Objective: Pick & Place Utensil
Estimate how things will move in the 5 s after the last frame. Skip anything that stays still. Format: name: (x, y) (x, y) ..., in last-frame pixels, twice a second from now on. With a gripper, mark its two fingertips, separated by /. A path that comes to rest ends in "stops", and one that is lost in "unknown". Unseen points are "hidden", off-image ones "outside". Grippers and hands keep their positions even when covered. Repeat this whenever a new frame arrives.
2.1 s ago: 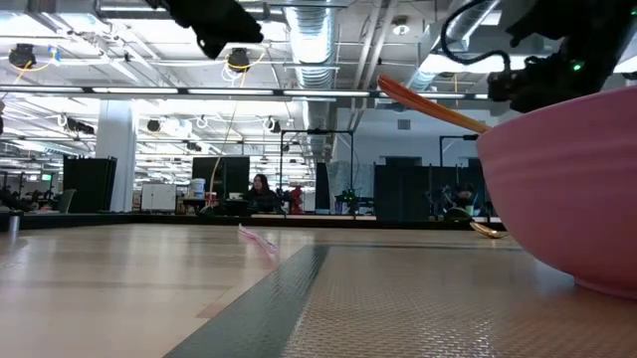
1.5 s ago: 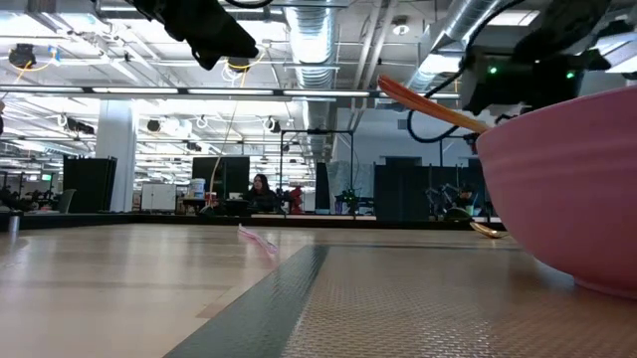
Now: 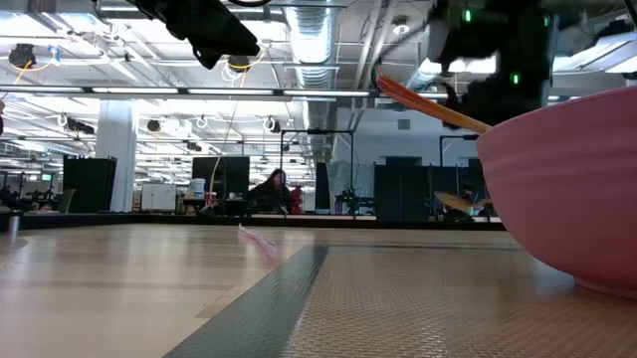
gold spoon: (486, 202) (518, 118) (593, 53) hidden hidden hidden hidden hidden hidden hidden hidden
robot's left gripper: (260, 51)/(258, 44) (261, 51)/(258, 44) (261, 51)/(258, 44) (261, 51)/(258, 44) (260, 60)/(258, 53) (260, 60)/(258, 53) (260, 60)/(258, 53) (260, 60)/(258, 53) (260, 60)/(258, 53) (260, 61)/(257, 55) (258, 69)/(255, 62)
robot's right gripper: (505, 203)/(505, 203) (551, 108)/(551, 108) outside outside outside outside outside outside outside outside/(633, 143) (605, 67)/(599, 78)

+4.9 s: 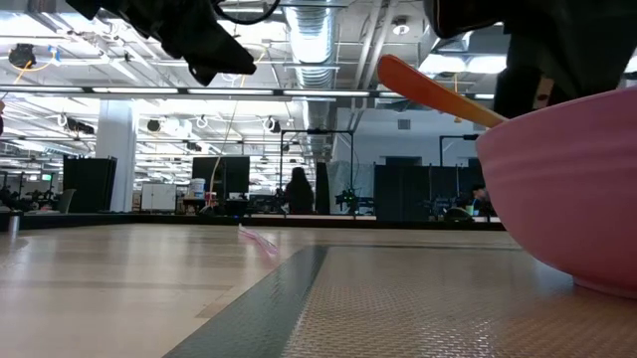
robot's left gripper: (257, 70)/(255, 63) (259, 67)/(257, 58) (266, 36)/(264, 25) (267, 34)/(266, 26) (280, 46)/(280, 40) (244, 63)/(244, 54) (134, 76)/(132, 64) (51, 49)/(50, 32) outside outside outside
robot's right gripper: (606, 80)/(600, 91) outside outside (424, 8)/(423, 9) (411, 58)/(411, 58) (413, 59)/(412, 60) stops

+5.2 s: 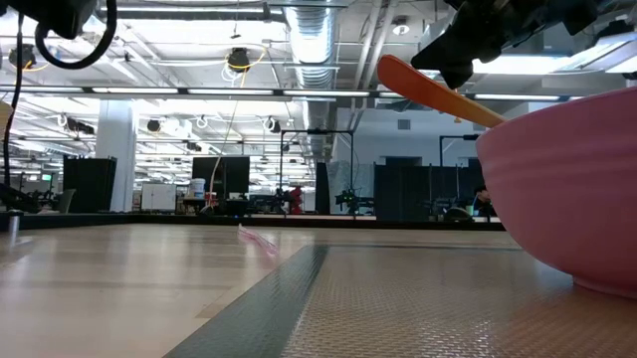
yellow cup: (1, 124) (25, 132) (165, 123) (305, 113) (331, 163) (338, 175) (342, 173) (345, 170) (346, 167) (340, 169) (340, 174)
robot's left gripper: outside (8, 23)/(7, 21) (176, 39)/(175, 36) (278, 61)/(277, 60) (292, 125)/(290, 125) (298, 141)/(296, 141) (309, 140)/(307, 140) (317, 133)/(315, 133) (323, 119)/(321, 119) (331, 127)/(328, 126) (353, 125)/(343, 126)
robot's right gripper: (414, 63)/(413, 63) (414, 62)/(413, 63) (413, 62)/(413, 63) (413, 62)/(413, 63) (413, 62)/(413, 63) (414, 62)/(414, 62) (411, 113)/(411, 113) (405, 161)/(405, 161) (397, 183)/(397, 183) (393, 196)/(393, 196) (388, 192)/(388, 192)

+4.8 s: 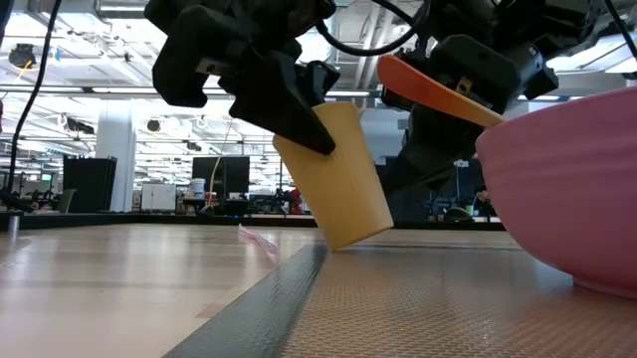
yellow cup: (334, 174) (345, 176) (350, 179) stops
robot's left gripper: (344, 143)/(335, 144) (355, 113)/(346, 112) (352, 103)/(341, 102) (341, 10)/(334, 5) (279, 37)/(279, 25) (247, 139)/(254, 133) (236, 193)/(244, 190) (240, 225)/(249, 223) (242, 227)/(250, 224) (242, 235)/(247, 234) (252, 221)/(257, 219)
robot's right gripper: (384, 188)/(384, 188) (391, 196)/(391, 196) (399, 148)/(399, 148) (396, 90)/(396, 90) (388, 79)/(388, 80) (392, 89)/(392, 95) (388, 94)/(390, 102) stops

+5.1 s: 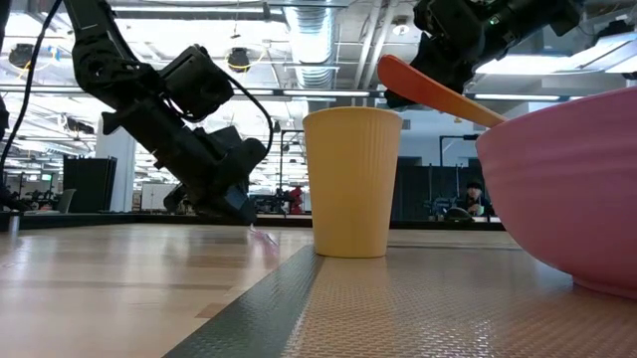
translucent pink utensil: (264, 238) (264, 238) (267, 240) (229, 221) (255, 158) (288, 76) (329, 52) (361, 36) (359, 47) (333, 53) (327, 50)
robot's left gripper: (252, 221)/(257, 219) (248, 228)/(259, 224) (257, 240)/(265, 237) (275, 202)/(275, 202) (284, 77)/(284, 77) (278, 14)/(278, 14) outside outside outside outside outside

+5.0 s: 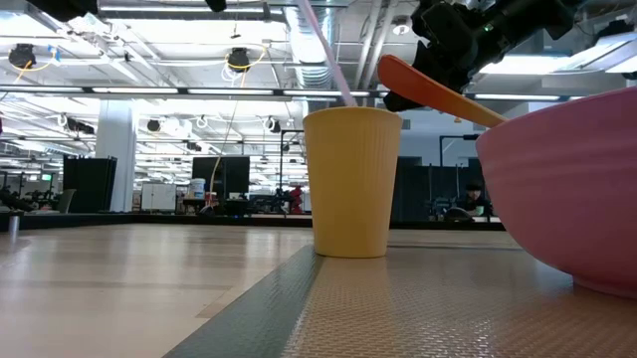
translucent pink utensil: (327, 50) (331, 49) (295, 55) (320, 75) hidden hidden (323, 236) (323, 236) (332, 236) (338, 236) hidden
robot's left gripper: outside outside outside (282, 4)/(282, 2) (291, 36)/(287, 24) (294, 46)/(292, 35) (294, 48)/(292, 37) (289, 74)/(288, 65) (287, 79)/(285, 70) (285, 85)/(283, 77) (285, 86)/(283, 76)
robot's right gripper: (386, 103)/(388, 109) (386, 103)/(388, 109) (386, 103)/(388, 109) (386, 103)/(388, 109) (386, 102)/(388, 109) (366, 106)/(372, 114) (345, 178)/(354, 185) (335, 214)/(346, 217) (327, 232)/(338, 236) (336, 202)/(347, 205) (352, 218)/(364, 221)

